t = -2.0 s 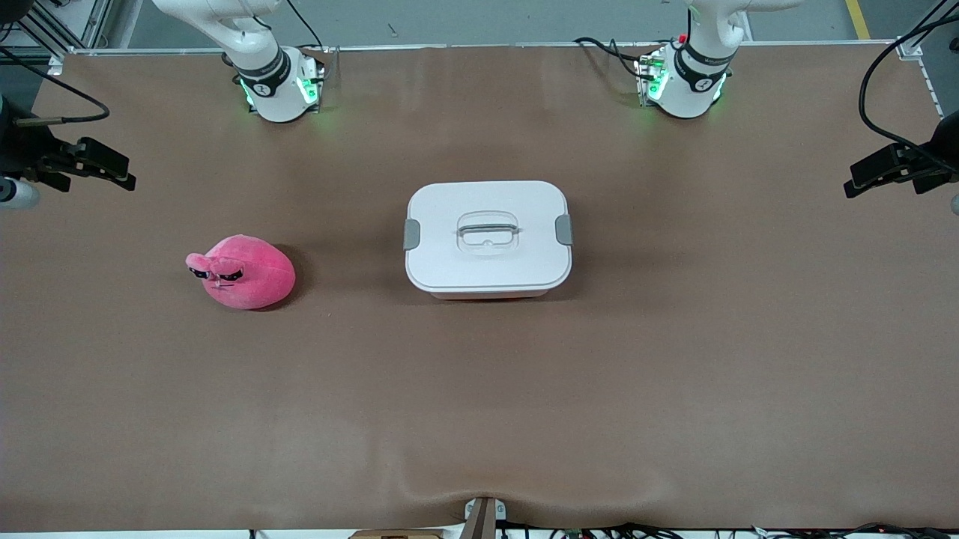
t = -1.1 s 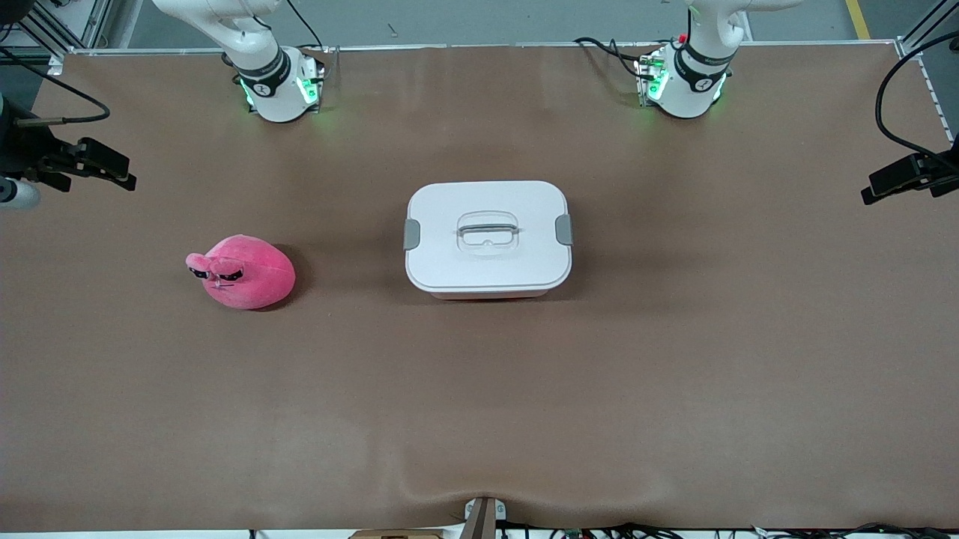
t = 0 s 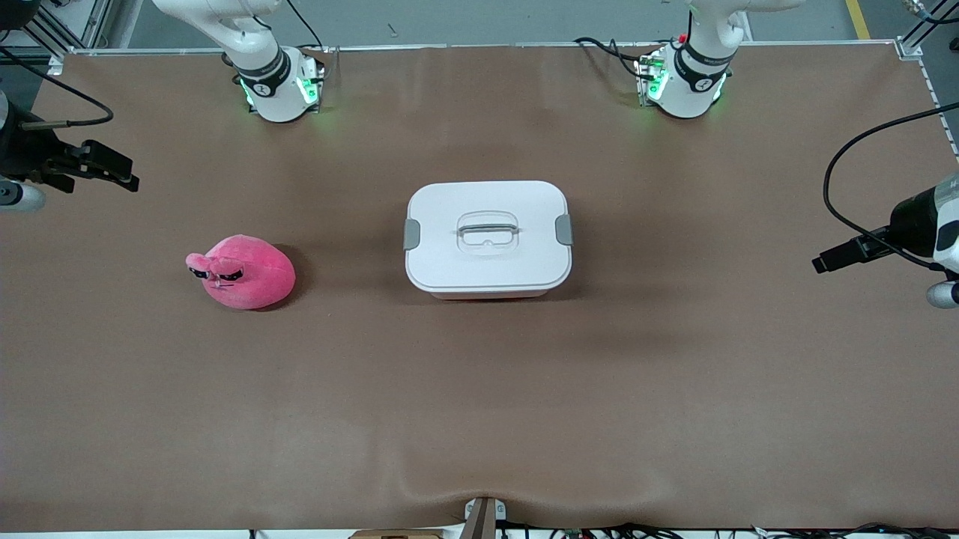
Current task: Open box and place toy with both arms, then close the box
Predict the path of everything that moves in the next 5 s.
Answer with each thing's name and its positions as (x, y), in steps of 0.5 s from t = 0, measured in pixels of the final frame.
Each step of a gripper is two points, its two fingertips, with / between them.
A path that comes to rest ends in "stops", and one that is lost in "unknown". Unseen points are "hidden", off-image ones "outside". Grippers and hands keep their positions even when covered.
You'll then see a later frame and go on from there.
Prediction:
robot's left gripper: (818, 267)/(868, 250) (789, 275)/(823, 239) (720, 268)/(743, 221) (653, 261)/(669, 210) (583, 250)/(593, 201) (529, 253)/(531, 207) (499, 258)/(497, 215) (493, 257)/(490, 216) (487, 246)/(486, 222) (492, 239)/(491, 223) (493, 231)/(493, 228)
robot's right gripper: (76, 187)/(135, 186) (100, 204)/(157, 201) (115, 218)/(170, 215) (148, 243)/(200, 240) (180, 263)/(228, 258) (195, 266)/(240, 262) (201, 269)/(245, 264) (205, 270)/(249, 266) (206, 271)/(250, 266) (208, 270)/(252, 265) (222, 271)/(248, 267)

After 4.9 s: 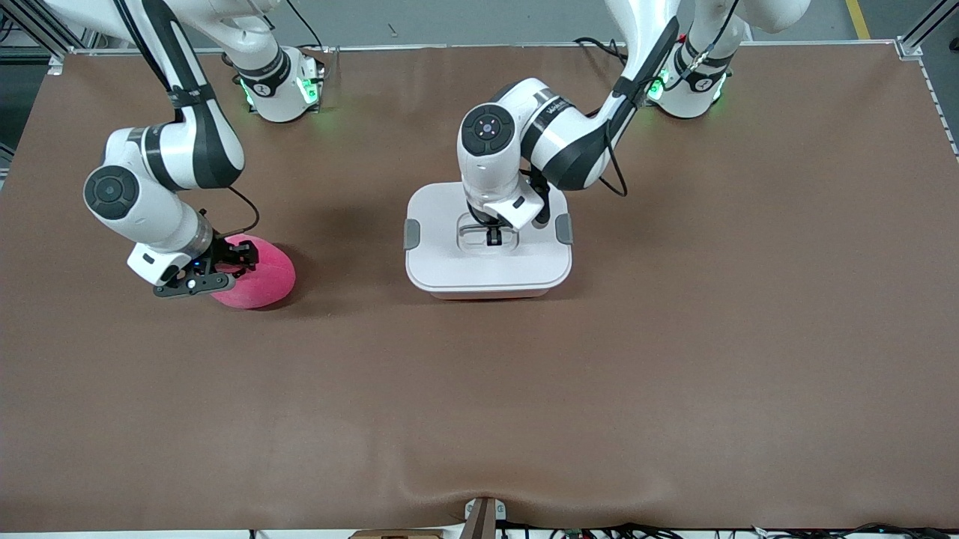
pink plush toy: (243, 271) (247, 271) (247, 278) (243, 302) (268, 281) (318, 241) (372, 218) (398, 229) (409, 223) (432, 229) (466, 238)
white box lid with handle: (489, 237) (488, 236) (486, 234) (490, 234) (533, 242) (586, 246) (645, 246) (687, 249) (700, 250) stops
robot's left gripper: (493, 231)/(493, 228) (493, 231)/(493, 228) (492, 229)/(491, 226) (495, 228)/(494, 225) (537, 239)/(537, 236) (593, 238)/(593, 235) (653, 239)/(653, 236) (700, 245)/(700, 241) (712, 246)/(712, 243) stops
robot's right gripper: (218, 271)/(251, 266) (230, 270)/(240, 269) (228, 277)/(235, 274) (220, 292)/(227, 287) (247, 273)/(253, 268) (322, 207)/(325, 201) (378, 179)/(379, 173) (412, 200)/(412, 194) (431, 195)/(431, 190) (455, 202)/(456, 192) (472, 196)/(480, 166)

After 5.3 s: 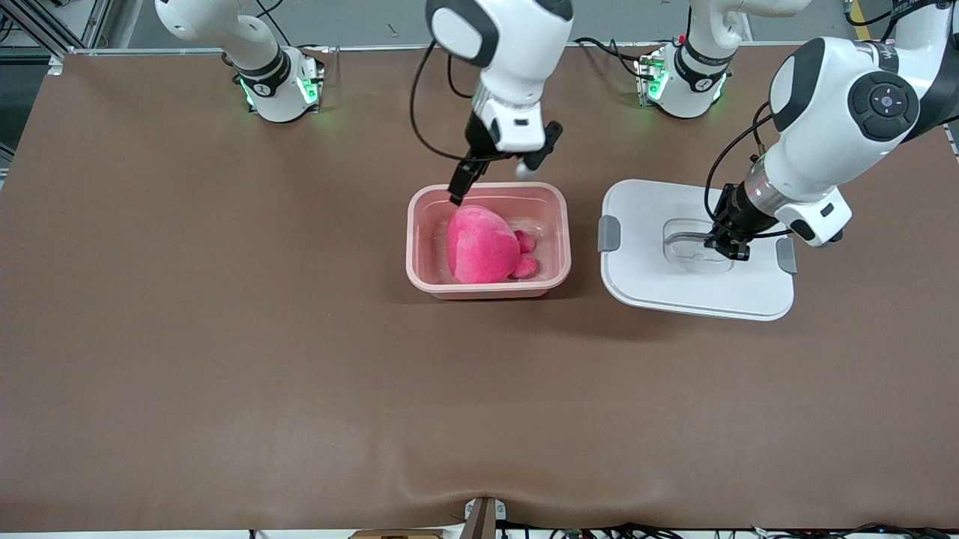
white box lid with handle: (697, 250) (665, 242) (607, 237) (546, 243) (513, 241) (493, 238) stops
robot's left gripper: (709, 246)/(709, 242) (680, 239)/(680, 235) (619, 232)/(618, 229) (555, 235)/(555, 232) (513, 234)/(513, 231) (499, 232)/(499, 228) (491, 228)/(491, 225) (494, 231)/(493, 228) (493, 229)/(493, 226) (493, 232)/(493, 229) (491, 242)/(489, 222)
robot's right gripper: (454, 203)/(477, 173) (343, 255)/(389, 230) (174, 250)/(233, 239) (105, 203)/(159, 200) (91, 182)/(146, 181) (81, 182)/(137, 186) (55, 189)/(114, 193) (60, 195)/(120, 199) stops

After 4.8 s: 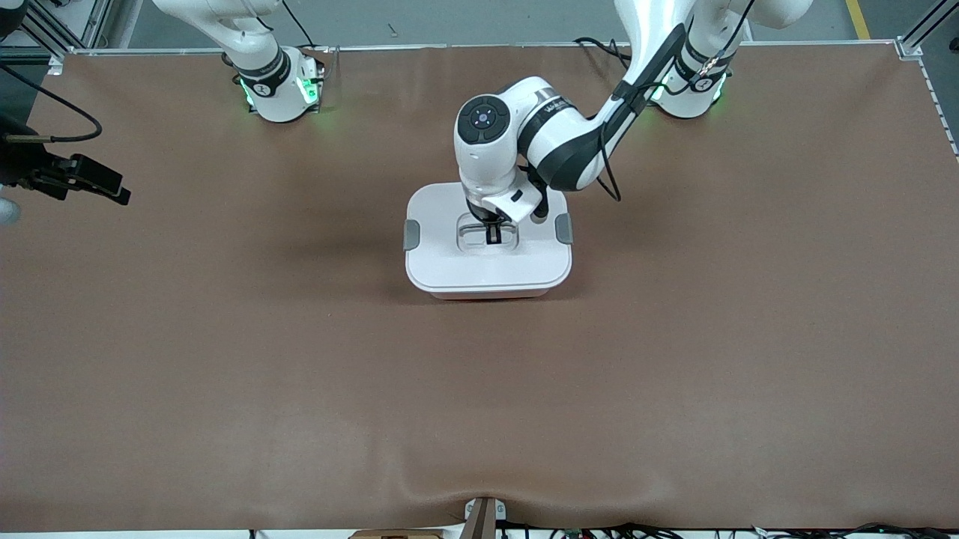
robot's left gripper: (493, 234)/(492, 226) (490, 253)/(488, 216) (511, 257)/(513, 215) (554, 261)/(564, 215) (616, 276)/(633, 230) (651, 282)/(675, 237) (677, 277)/(715, 241) (705, 274)/(755, 249) (740, 266)/(799, 255) (774, 230)/(836, 222) (782, 206)/(843, 198)

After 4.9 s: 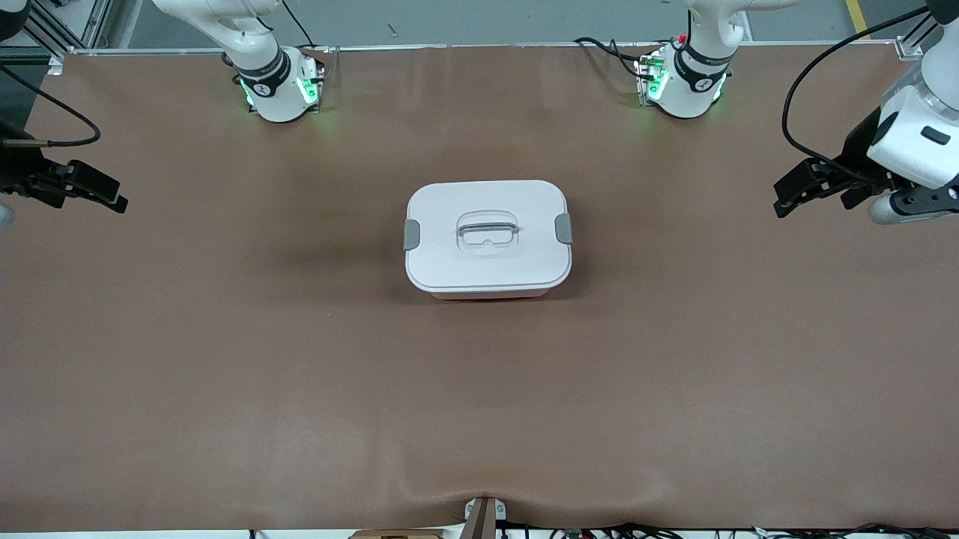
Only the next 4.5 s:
robot's left gripper: (780, 212)/(841, 204) (798, 201)/(856, 197) (815, 202)/(873, 198) (839, 201)/(897, 198) (844, 197)/(902, 193) (841, 196)/(901, 193) (838, 195)/(898, 194) (826, 195)/(886, 194) stops

